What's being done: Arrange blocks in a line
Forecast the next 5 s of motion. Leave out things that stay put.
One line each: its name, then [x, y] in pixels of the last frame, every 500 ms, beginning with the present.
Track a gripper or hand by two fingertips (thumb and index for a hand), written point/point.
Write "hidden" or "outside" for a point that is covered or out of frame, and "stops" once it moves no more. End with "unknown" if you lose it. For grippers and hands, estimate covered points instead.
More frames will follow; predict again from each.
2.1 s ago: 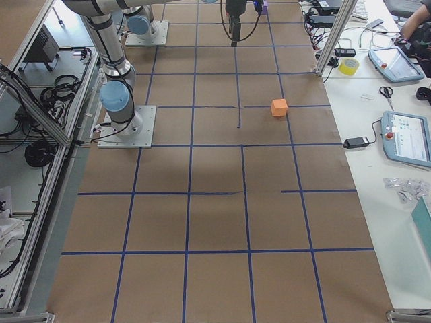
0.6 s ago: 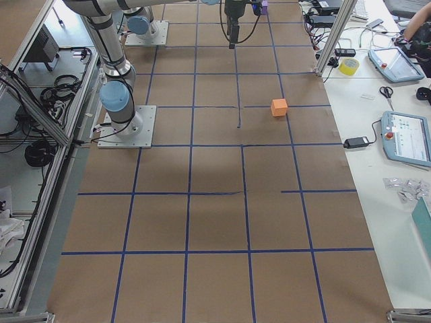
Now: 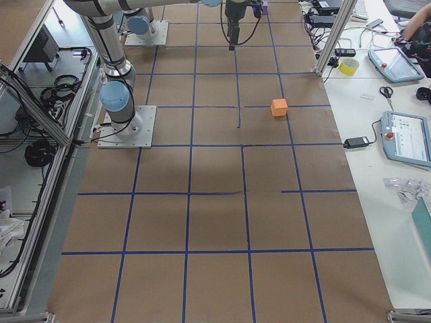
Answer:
orange block: [279, 107] [279, 107] [279, 107] [279, 107] [279, 107] [279, 107] [278, 108] [279, 97] [279, 81] [275, 69] [271, 65]
person's hand: [400, 39]/[397, 42] [400, 39]/[397, 42] [400, 39]/[397, 42] [400, 39]/[397, 42] [400, 39]/[397, 42] [400, 39]/[397, 42] [400, 39]/[397, 42] [400, 39]/[397, 42] [400, 39]/[397, 42] [389, 27]/[382, 25] [383, 23]/[374, 18]
robot's right gripper: [230, 38]/[231, 50] [240, 45]/[242, 57] [264, 63]/[268, 76] [275, 86]/[279, 99] [277, 96]/[281, 109] [279, 99]/[282, 112] [279, 102]/[282, 114] [284, 98]/[287, 106] [283, 74]/[285, 82] [278, 61]/[279, 68] [273, 60]/[274, 66]

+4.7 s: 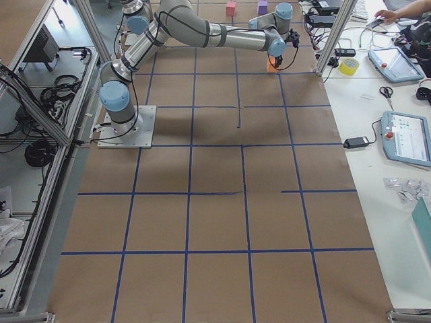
robot's left gripper: outside outside outside outside outside [245, 22]/[246, 31] [253, 46]/[254, 54] [257, 55]/[258, 64] [260, 61]/[261, 70] [266, 62]/[266, 68] [266, 60]/[267, 68]
robot's right gripper: [276, 60]/[277, 67] [272, 60]/[273, 66] [269, 57]/[270, 67] [272, 42]/[272, 54] [274, 41]/[277, 56] [252, 46]/[256, 60] [244, 50]/[247, 64] [240, 45]/[243, 58] [236, 44]/[239, 58] stops

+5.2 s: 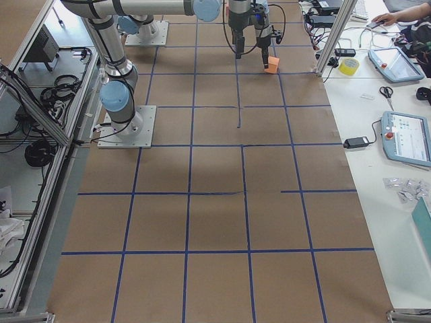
orange block: [271, 65] [272, 65] [272, 65] [272, 65] [271, 65] [271, 64] [268, 43] [266, 25] hidden hidden hidden
robot's left gripper: [268, 58]/[268, 67] [270, 58]/[268, 67] [271, 55]/[270, 64] [273, 56]/[271, 65] [273, 60]/[271, 67] [272, 60]/[271, 66] [269, 47]/[268, 52] [264, 18]/[265, 22] outside/[253, 2] outside outside/[249, 1]

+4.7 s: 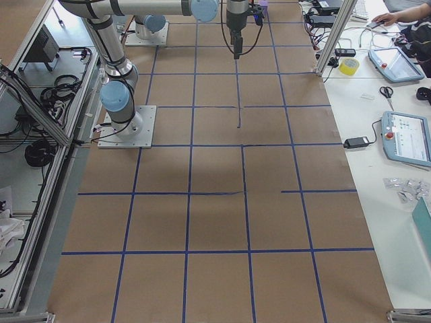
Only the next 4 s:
robot's left gripper: outside [250, 0]/[249, 3] [250, 3]/[250, 6] [250, 4]/[251, 7] outside outside outside outside outside

